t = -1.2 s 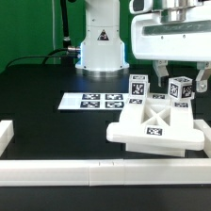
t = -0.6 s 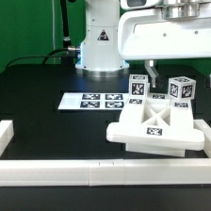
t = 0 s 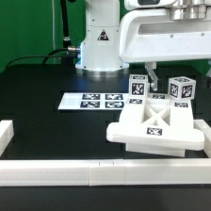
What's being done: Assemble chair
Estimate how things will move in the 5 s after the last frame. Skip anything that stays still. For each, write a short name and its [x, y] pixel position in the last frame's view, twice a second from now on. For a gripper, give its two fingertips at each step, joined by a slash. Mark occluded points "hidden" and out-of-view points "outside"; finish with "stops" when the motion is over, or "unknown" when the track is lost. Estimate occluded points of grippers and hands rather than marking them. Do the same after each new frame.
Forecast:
white chair assembly: [156, 121] [154, 121] [152, 121] [150, 121] [151, 121] [157, 120] stops
white cube nut with tags: [182, 88] [181, 88] [180, 88] [180, 88] [181, 88] [187, 89] [188, 89] stops
gripper: [163, 89]/[203, 87] [167, 90]/[195, 88] [172, 89]/[190, 88] [172, 89]/[190, 90] [175, 89]/[191, 90] [182, 89]/[192, 91] [181, 88]/[194, 91] [175, 88]/[209, 90] [169, 89]/[209, 88] [170, 90]/[208, 88] [180, 90]/[198, 89]

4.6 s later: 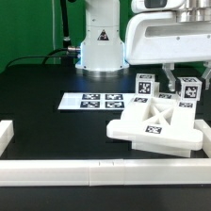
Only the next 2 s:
white chair assembly: [158, 121] [158, 121] [154, 120] [145, 116] [144, 116]
white cube nut with tags: [190, 89] [189, 89] [184, 88] [173, 89] [173, 90]
gripper: [174, 90]/[204, 89] [180, 90]/[198, 89] [179, 90]/[197, 90] [169, 89]/[183, 91] [166, 71]/[196, 70]

